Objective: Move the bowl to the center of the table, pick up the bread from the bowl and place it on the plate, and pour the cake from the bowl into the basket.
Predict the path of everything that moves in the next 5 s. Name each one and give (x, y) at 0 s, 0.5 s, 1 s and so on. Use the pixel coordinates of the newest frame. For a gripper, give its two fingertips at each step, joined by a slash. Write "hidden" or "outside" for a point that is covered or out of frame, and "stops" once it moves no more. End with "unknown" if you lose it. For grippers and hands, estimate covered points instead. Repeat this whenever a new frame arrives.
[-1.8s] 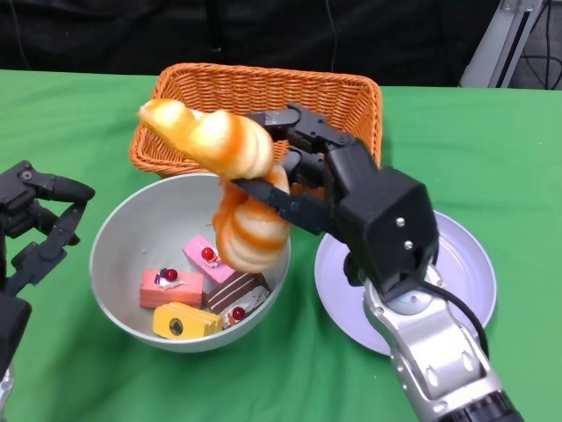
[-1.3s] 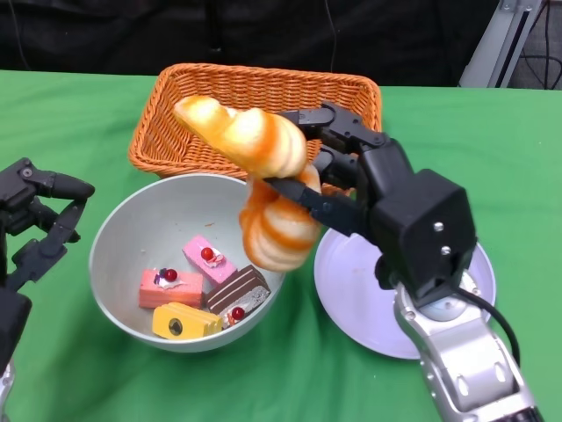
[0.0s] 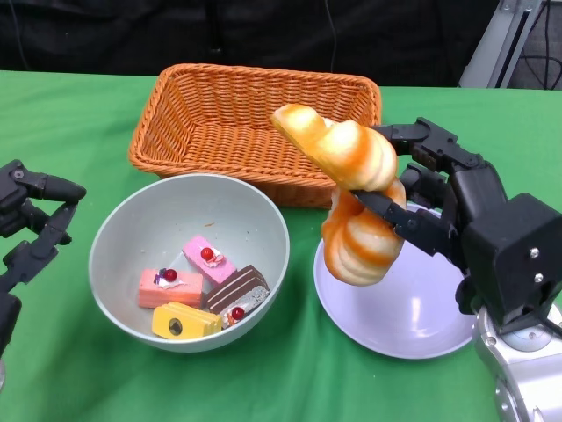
plump croissant: (338, 149) (360, 156) (381, 163) (389, 178) (400, 196) (399, 204) (397, 212) (396, 225) (400, 231) (390, 244) (377, 259)
flat-bottomed croissant: (364, 230) (384, 236) (404, 241) (416, 251) (440, 254) (446, 247) (452, 242) (454, 244) (456, 242) (443, 248) (429, 256)
right gripper: (352, 192)/(364, 132) (373, 198)/(384, 139) (393, 204)/(404, 147) (401, 217)/(411, 161) (414, 232)/(419, 173) (418, 241)/(417, 178) (422, 251)/(416, 184) (425, 263)/(411, 197) (429, 267)/(412, 205) (418, 279)/(399, 217) (404, 291)/(382, 231)

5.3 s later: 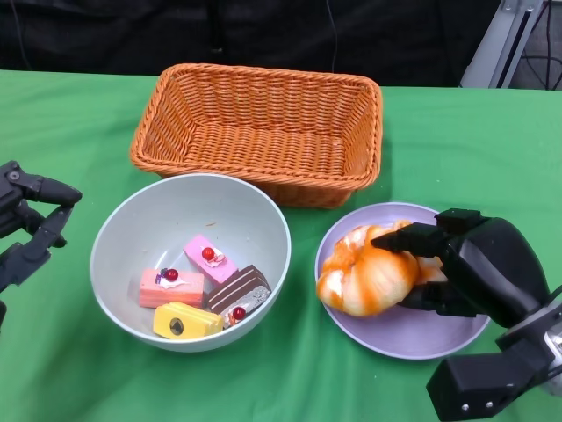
plump croissant: (369, 270) (371, 273) (371, 278) (371, 281) (369, 285) (370, 284) (372, 283) (374, 281) (377, 279) (377, 274) (375, 268)
flat-bottomed croissant: (420, 261) (419, 262) (419, 265) (419, 267) (423, 269) (426, 270) (431, 271) (439, 273) (446, 274) (444, 269) (436, 259)
left gripper: (72, 205)/(82, 196) (73, 205)/(83, 196) (73, 205)/(83, 196) (73, 205)/(83, 196) (75, 207)/(84, 198) (77, 207)/(86, 198) (79, 209)/(89, 199) (81, 209)/(91, 199) (83, 209)/(93, 199) (84, 210)/(95, 200) (85, 212)/(96, 203)
right gripper: (395, 301)/(371, 242) (398, 300)/(368, 244) (399, 305)/(367, 250) (402, 309)/(368, 253) (408, 316)/(369, 259) (416, 314)/(370, 258) (423, 306)/(374, 254) (426, 298)/(379, 248) (430, 290)/(384, 243) (431, 279)/(386, 233) (429, 267)/(385, 219)

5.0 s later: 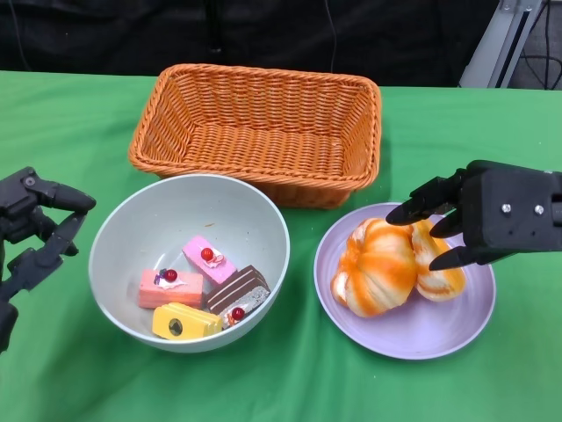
plump croissant: (375, 268) (382, 281) (381, 278) (384, 280) (382, 280) (382, 280) (382, 280) (382, 280) (382, 280) (382, 280) (385, 289)
flat-bottomed croissant: (436, 259) (445, 279) (443, 272) (448, 278) (446, 278) (446, 278) (446, 278) (446, 278) (446, 278) (446, 278) (446, 300)
left gripper: (85, 212)/(96, 203) (85, 215)/(96, 207) (86, 215)/(97, 207) (86, 215)/(97, 207) (89, 218)/(100, 209) (98, 228)/(112, 218) (129, 268)/(145, 214) (119, 344)/(169, 251) (113, 370)/(173, 302) (125, 374)/(177, 328) (132, 372)/(181, 331)
right gripper: (429, 267)/(385, 219) (442, 278)/(399, 234) (443, 257)/(402, 208) (443, 229)/(403, 178) (423, 192)/(396, 128) (436, 205)/(414, 179) (453, 218)/(439, 209) (460, 217)/(447, 209) (462, 214)/(449, 206) (459, 221)/(449, 213) (458, 224)/(445, 217)

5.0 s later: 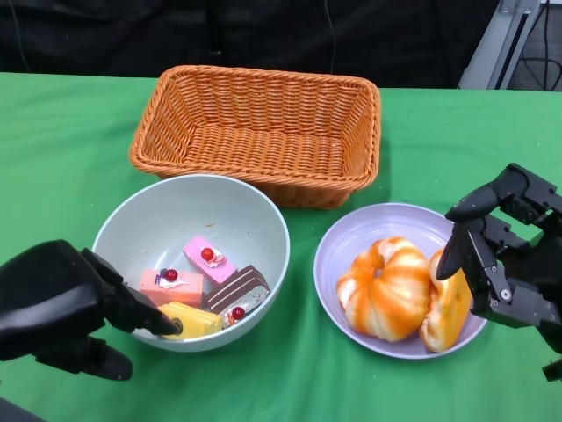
pale grey bowl: (190, 262) (190, 262) (190, 262) (191, 262) (192, 260) (193, 258) (193, 255) (192, 251) (188, 247) (195, 247) (214, 221)
salmon cake slice with berries: (171, 288) (171, 288) (171, 288) (172, 287) (174, 276) (176, 263) (178, 253) (178, 249) (173, 249) (181, 247) (199, 222)
pink cake slice with cherry: (210, 260) (210, 260) (210, 260) (210, 260) (213, 254) (216, 247) (217, 240) (216, 237) (211, 234) (223, 236) (239, 223)
yellow cake slice: (187, 322) (187, 322) (187, 322) (189, 320) (192, 312) (194, 304) (196, 298) (194, 294) (193, 290) (196, 290) (201, 280)
chocolate layer cake slice: (238, 296) (238, 296) (238, 296) (239, 295) (241, 288) (244, 280) (246, 274) (245, 270) (243, 263) (253, 268) (267, 259)
left gripper: (132, 372)/(181, 331) (127, 376)/(177, 333) (139, 374)/(184, 334) (155, 367)/(192, 328) (166, 363)/(197, 323) (172, 359)/(199, 314) (171, 354)/(202, 301) (169, 346)/(191, 316) (171, 338)/(186, 310) (162, 337)/(178, 307) (169, 311)/(178, 274)
right gripper: (458, 224)/(445, 217) (451, 224)/(438, 217) (455, 217)/(444, 208) (466, 213)/(456, 204) (469, 213)/(458, 205) (469, 214)/(459, 206) (470, 214)/(459, 206) (473, 212)/(462, 204) (475, 213)/(464, 204) (475, 213)/(464, 205) (468, 217)/(458, 209)

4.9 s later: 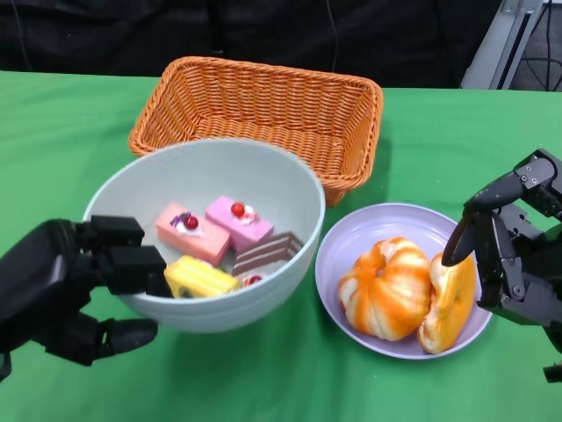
pale grey bowl: (204, 234) (256, 169) (274, 95) (294, 62) (307, 40) (305, 37) (305, 48) (307, 67) (299, 74) (293, 72) (297, 59)
salmon cake slice with berries: (192, 234) (225, 174) hidden hidden hidden hidden hidden hidden hidden hidden hidden
left gripper: (157, 328)/(171, 297) (214, 242)/(206, 183) (251, 154)/(231, 89) (277, 99)/(250, 41) (289, 54)/(256, 8) (278, 34)/(244, 1) (276, 38)/(244, 6) (276, 51)/(247, 19) (263, 52)/(236, 29) (256, 42)/(228, 31) (260, 25)/(230, 22)
right gripper: (474, 214)/(464, 206) (444, 233)/(434, 224) (435, 252)/(426, 245) (430, 261)/(421, 254) (427, 268)/(417, 261) (424, 273)/(414, 266) (423, 276)/(413, 270) (424, 278)/(413, 272) (424, 279)/(413, 273) (423, 281)/(411, 275) (420, 286)/(409, 281)

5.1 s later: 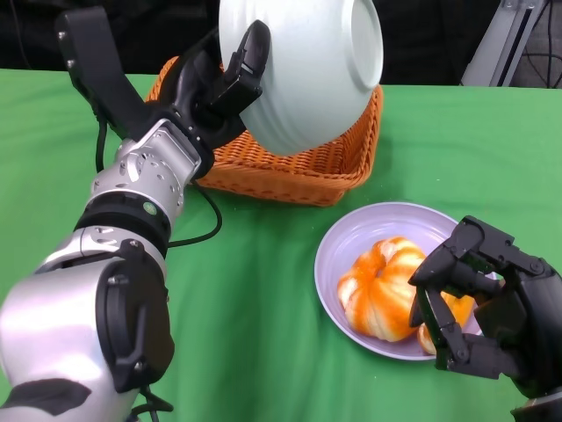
pale grey bowl: (299, 56) (292, 55) (293, 58) (291, 55) (291, 44) (294, 41) (298, 37) (303, 38) (311, 46) (309, 98) (278, 141)
salmon cake slice with berries: hidden hidden hidden (279, 150) (241, 138) (240, 138) (239, 137) (238, 137) (238, 137) (238, 137) hidden
left gripper: (261, 21)/(231, 19) (252, 12)/(225, 18) (253, 11)/(228, 21) (248, 5)/(225, 21) (241, 0)/(223, 21) (254, 4)/(230, 13) (268, 7)/(237, 5) (280, 31)/(248, 6) (290, 85)/(268, 22) (263, 158)/(267, 98) (218, 216)/(228, 173)
right gripper: (419, 288)/(408, 282) (418, 289)/(407, 283) (416, 291)/(407, 286) (416, 293)/(407, 288) (412, 297)/(404, 291) (412, 298)/(404, 292) (413, 299)/(405, 292) (414, 296)/(407, 290) (417, 290)/(412, 284) (422, 281)/(416, 274) (426, 274)/(423, 267)

